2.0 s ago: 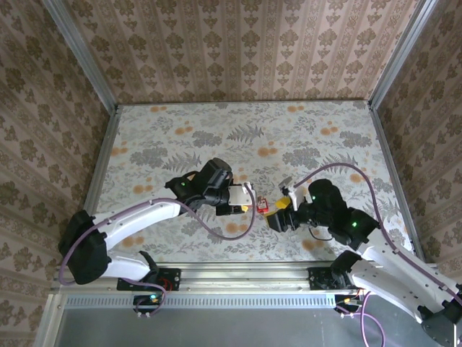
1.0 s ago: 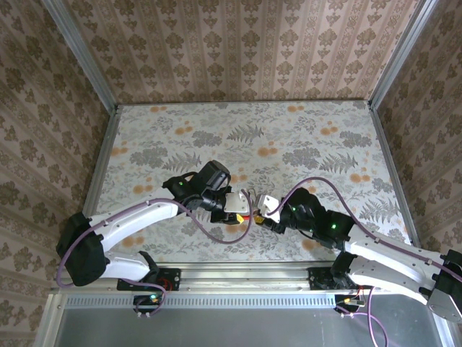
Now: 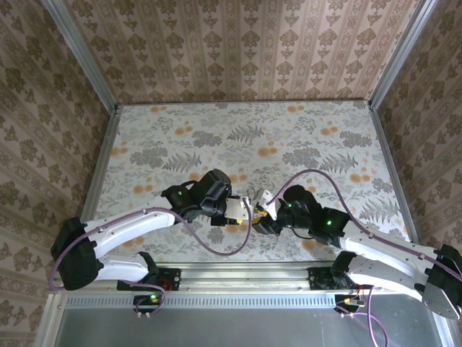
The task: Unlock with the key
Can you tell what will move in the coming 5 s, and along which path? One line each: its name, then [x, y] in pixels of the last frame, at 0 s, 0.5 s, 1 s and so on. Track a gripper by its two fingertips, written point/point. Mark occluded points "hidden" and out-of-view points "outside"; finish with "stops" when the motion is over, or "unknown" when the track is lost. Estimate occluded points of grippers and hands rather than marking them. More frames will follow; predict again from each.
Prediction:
red padlock: [240, 215] [239, 213] [239, 215] [239, 215] hidden hidden hidden [241, 216] [245, 208] [246, 200] [249, 195]
small metal key: [256, 216] [255, 214] [255, 216] [255, 217] [256, 218] [256, 218] [256, 218] [256, 218] [261, 212] [261, 204] hidden
robot's left gripper: [241, 208]/[240, 218] [242, 204]/[242, 214] [242, 207]/[241, 217] [242, 209]/[241, 219] [242, 212]/[241, 222] [242, 214]/[241, 224] [244, 214]/[243, 223] [244, 214]/[242, 223] [225, 183]/[232, 210] [225, 178]/[238, 192] [233, 185]/[240, 190]
robot's right gripper: [250, 220]/[254, 211] [260, 211]/[272, 201] [253, 228]/[262, 207] [249, 226]/[257, 202] [248, 228]/[253, 206] [248, 225]/[253, 205] [249, 223]/[253, 207] [249, 222]/[251, 213] [252, 215]/[254, 206] [253, 203]/[256, 194] [258, 201]/[261, 192]

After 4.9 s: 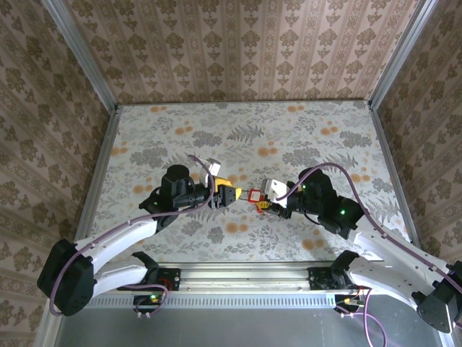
red padlock: [249, 195] [249, 196] [249, 197] [253, 194] [260, 189] [268, 187] [273, 185] [271, 187] [270, 187] [269, 190] [263, 193]
robot's left gripper: [232, 184]/[240, 190] [236, 191]/[241, 194] [234, 194]/[239, 197] [222, 191]/[231, 195] [219, 193]/[229, 197] [227, 196]/[237, 201] [243, 194]/[252, 198] [260, 195]/[268, 196] [263, 194]/[269, 190] [265, 192]/[270, 188] [265, 189]/[267, 187]
robot's right gripper: [259, 201]/[261, 192] [258, 203]/[260, 194] [259, 203]/[261, 193] [259, 203]/[262, 195] [264, 196]/[270, 190] [274, 193]/[280, 188] [278, 191]/[284, 187] [274, 193]/[281, 189] [271, 194]/[278, 189] [270, 196]/[275, 191] [269, 199]/[275, 194]

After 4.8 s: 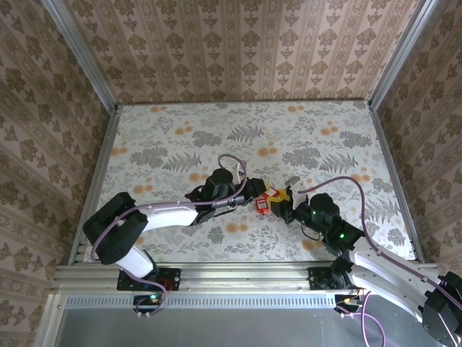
red padlock: [269, 192] [254, 195] [236, 199] [209, 208] [201, 212] [208, 212] [217, 212] [220, 213] [219, 214] [219, 215] [223, 218]
small metal key: hidden hidden [245, 211] [213, 221] [201, 226] [205, 226] [212, 225] [210, 223] [209, 223] [210, 224] [215, 225]
robot's left gripper: [266, 189]/[268, 187] [263, 189]/[265, 188] [232, 194]/[236, 193] [202, 205]/[206, 205] [197, 210]/[200, 211] [208, 209]/[212, 211] [214, 210]/[220, 214] [218, 206]/[227, 211] [209, 210]/[218, 214] [211, 216]/[219, 219] [214, 218]/[220, 220]
robot's right gripper: [269, 198]/[275, 193] [266, 201]/[275, 193] [272, 201]/[288, 190] [271, 203]/[287, 192] [270, 204]/[286, 192] [272, 205]/[288, 194] [275, 208]/[291, 197] stops

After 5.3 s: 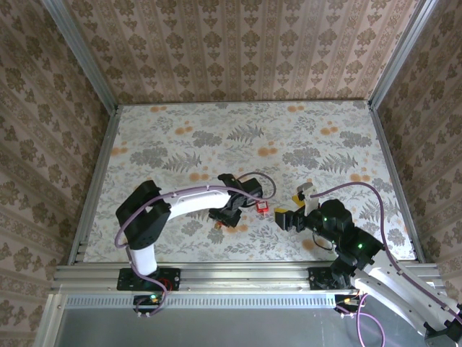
red padlock: [227, 220] [230, 223] [231, 224] [230, 223] [229, 222] [229, 221] [227, 218] [227, 215] [230, 211] stops
small metal key: [217, 226] [221, 228] [224, 231] [224, 231] [224, 231] [224, 230] [224, 229] [227, 227] [231, 225] stops
robot's left gripper: [219, 218]/[223, 221] [223, 219]/[228, 223] [224, 220]/[234, 227] [217, 207]/[233, 211] [217, 218]/[231, 223] [219, 221]/[232, 227] [221, 221]/[230, 223] [221, 220]/[231, 220] [226, 205]/[242, 204] [188, 185]/[214, 182] [141, 176]/[169, 173]
robot's right gripper: [275, 209]/[292, 198] [276, 209]/[293, 198] [277, 210]/[294, 199] [281, 207]/[299, 198] [281, 208]/[299, 200] [281, 208]/[299, 200] [281, 208]/[299, 200] [282, 207]/[301, 199] [283, 208]/[301, 199] [283, 206]/[304, 198] [295, 184]/[322, 182]

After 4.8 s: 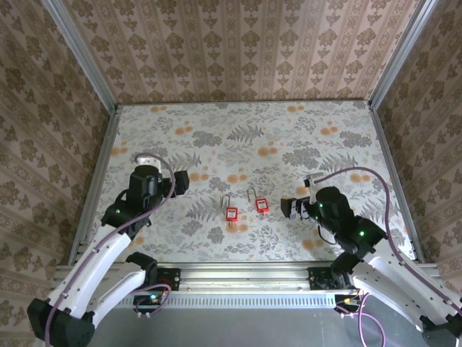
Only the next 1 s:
robot's left gripper: [155, 177]/[182, 174] [130, 179]/[157, 175] [143, 172]/[168, 173]
robot's right gripper: [285, 198]/[310, 192] [315, 168]/[341, 172] [310, 170]/[336, 171]

